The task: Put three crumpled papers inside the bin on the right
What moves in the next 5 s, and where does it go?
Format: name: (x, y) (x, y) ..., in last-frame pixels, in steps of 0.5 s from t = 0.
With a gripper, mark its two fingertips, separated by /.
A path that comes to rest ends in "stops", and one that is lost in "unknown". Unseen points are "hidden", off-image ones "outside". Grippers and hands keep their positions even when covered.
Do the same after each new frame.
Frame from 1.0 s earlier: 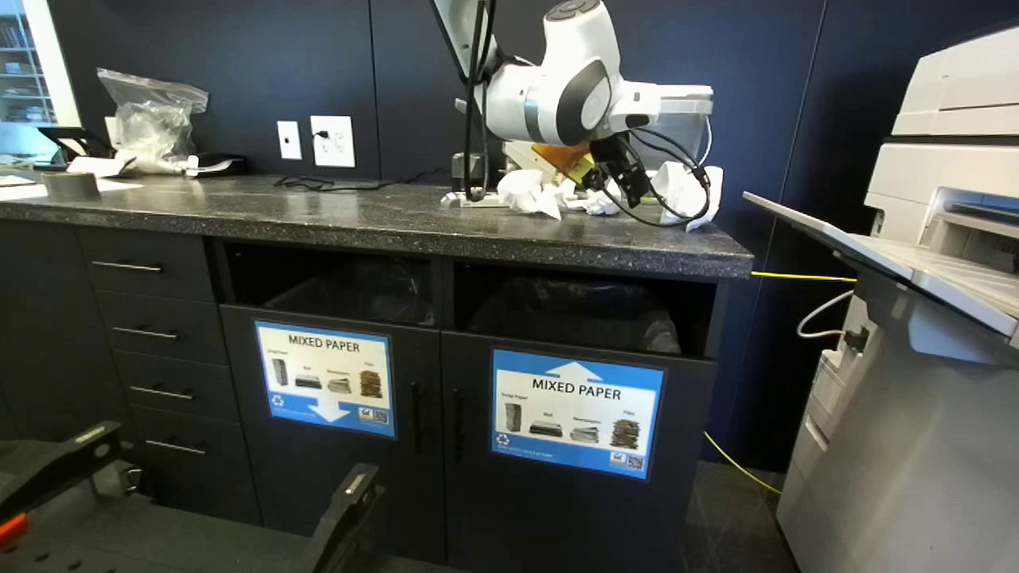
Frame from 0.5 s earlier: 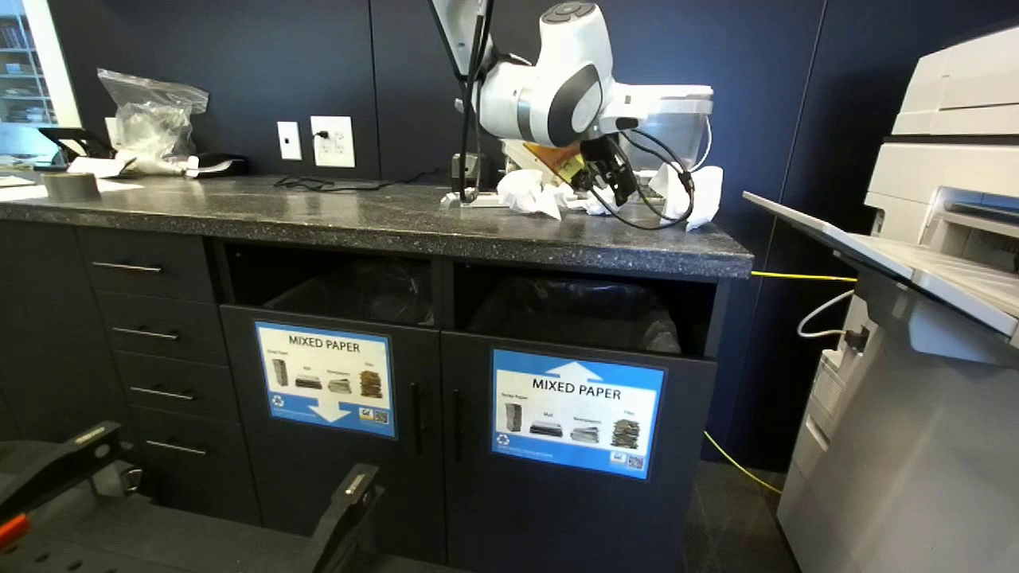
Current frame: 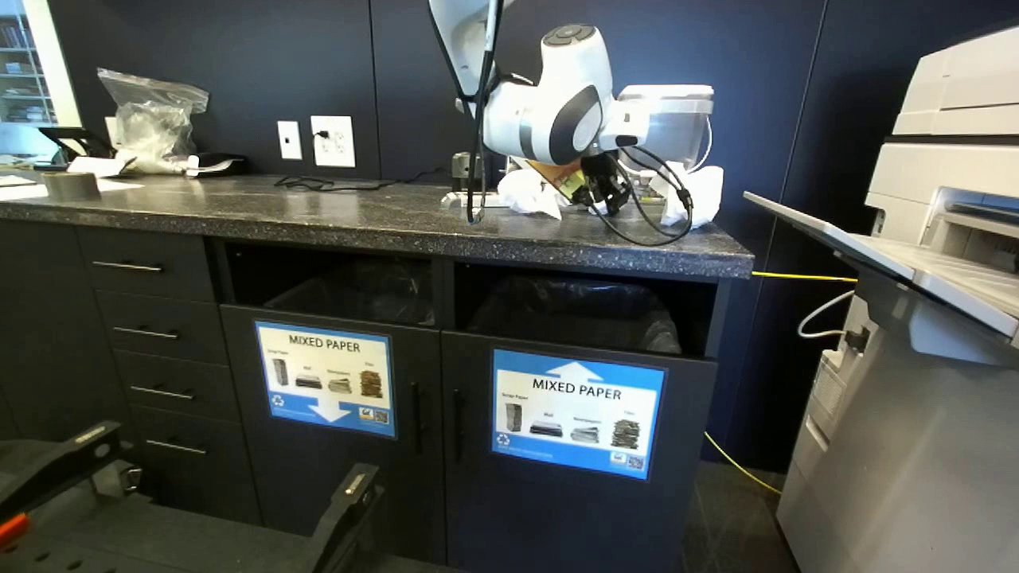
crumpled white paper: (596, 199) (595, 199) (584, 201) (554, 201) (525, 209) (511, 220) (496, 234) (480, 247) (468, 285) (490, 293) hidden
crumpled white paper: (530, 194) (530, 194) (525, 194) (496, 193) (484, 193) (486, 193) (487, 193) (487, 193) (487, 193) hidden hidden
gripper: (614, 213)/(600, 202) (613, 208)/(609, 205) (610, 208)/(604, 206) (578, 206)/(572, 206) (554, 208)/(547, 210) (540, 216)/(532, 219) (520, 231)/(512, 233) (508, 246)/(499, 247) (497, 286)/(488, 286) (521, 287)/(512, 287) (528, 323)/(520, 322)

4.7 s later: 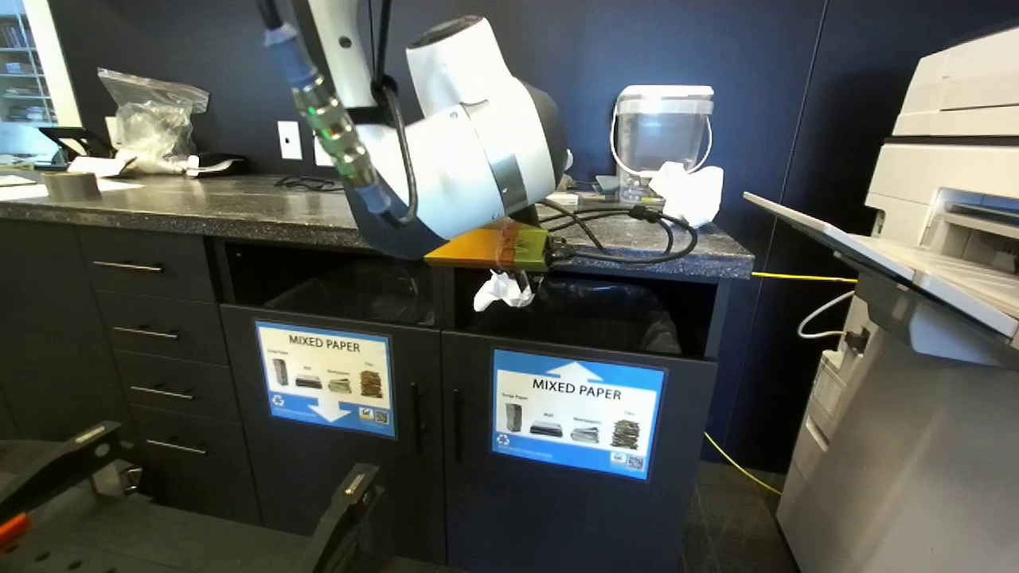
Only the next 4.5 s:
gripper: (532, 288)/(523, 287) (531, 335)/(523, 334) (547, 325)/(539, 323) (545, 317)/(538, 315) (550, 327)/(536, 322) (557, 331)/(519, 320) (560, 309)/(513, 305) (523, 288)/(470, 294) (489, 264)/(426, 275) (490, 189)/(410, 197)

